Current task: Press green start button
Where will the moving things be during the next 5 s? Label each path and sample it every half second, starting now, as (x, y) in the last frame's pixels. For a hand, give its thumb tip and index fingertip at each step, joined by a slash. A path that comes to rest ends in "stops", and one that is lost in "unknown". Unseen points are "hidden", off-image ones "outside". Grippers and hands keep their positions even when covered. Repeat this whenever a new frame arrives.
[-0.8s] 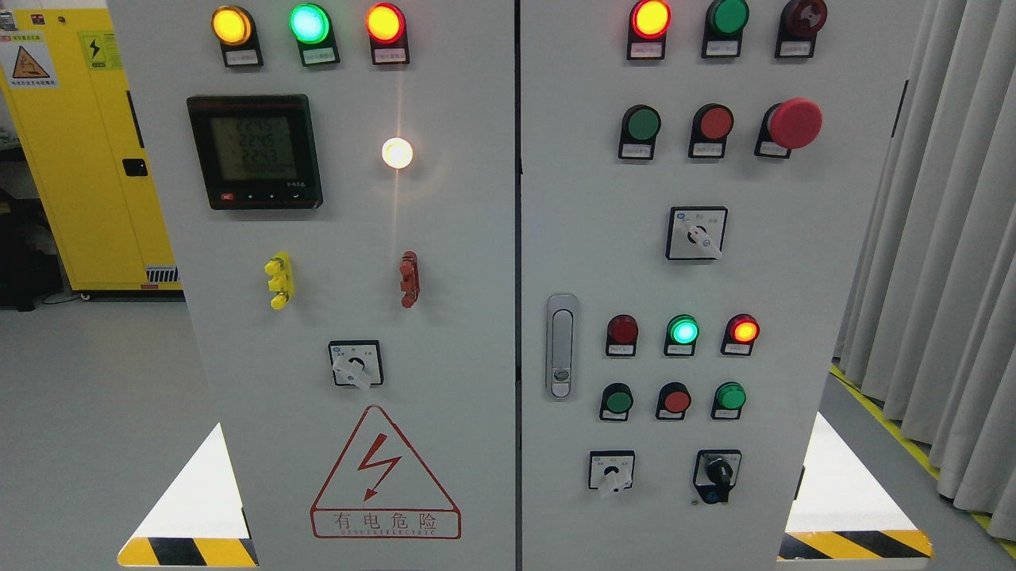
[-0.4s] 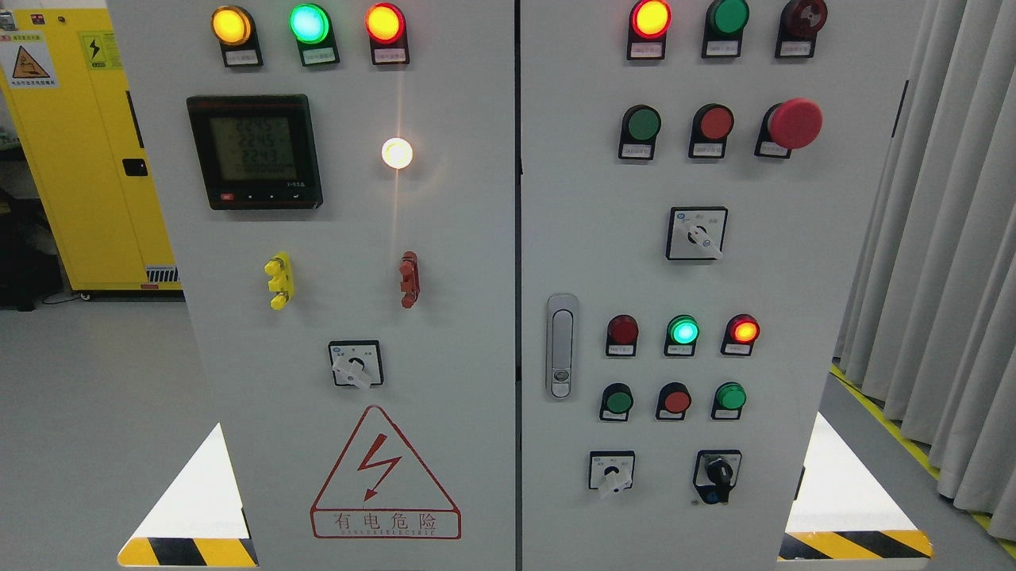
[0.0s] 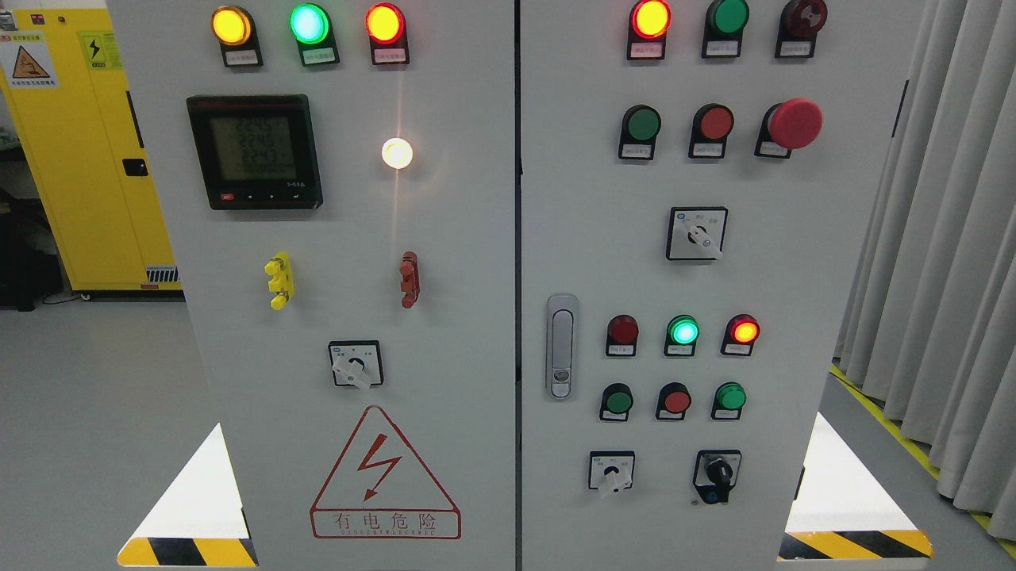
robot hand: outside outside outside outside outside outside (652, 569)/(643, 508) (651, 559)/(642, 459) (644, 530)/(638, 428) (638, 513)/(631, 415) (634, 506)/(627, 410)

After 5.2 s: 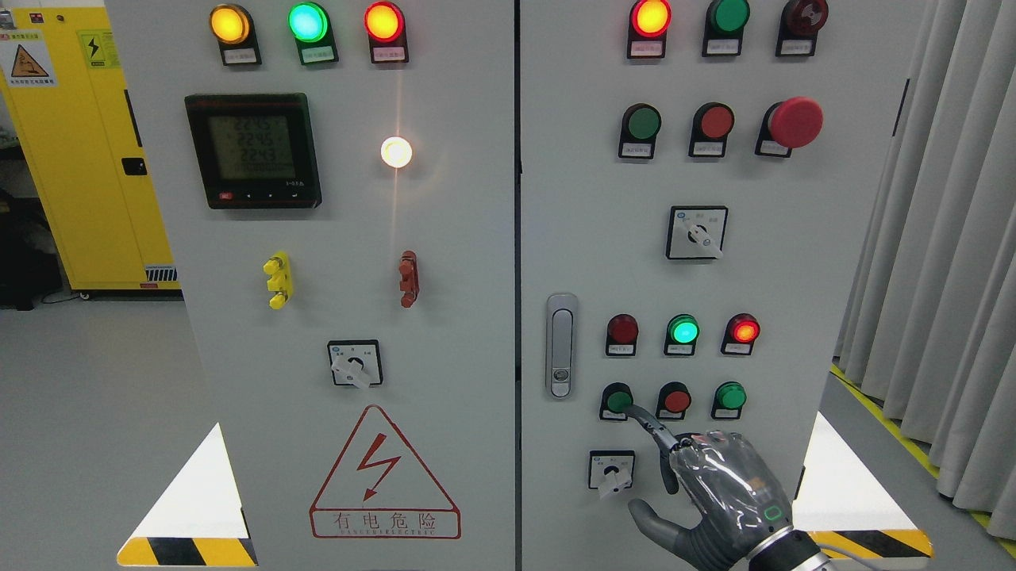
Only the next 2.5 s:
robot hand: (632, 504)/(625, 409) (630, 500)/(624, 405) (629, 500)/(624, 404) (629, 509)/(629, 414) (640, 566)/(652, 460) (638, 569)/(668, 469)

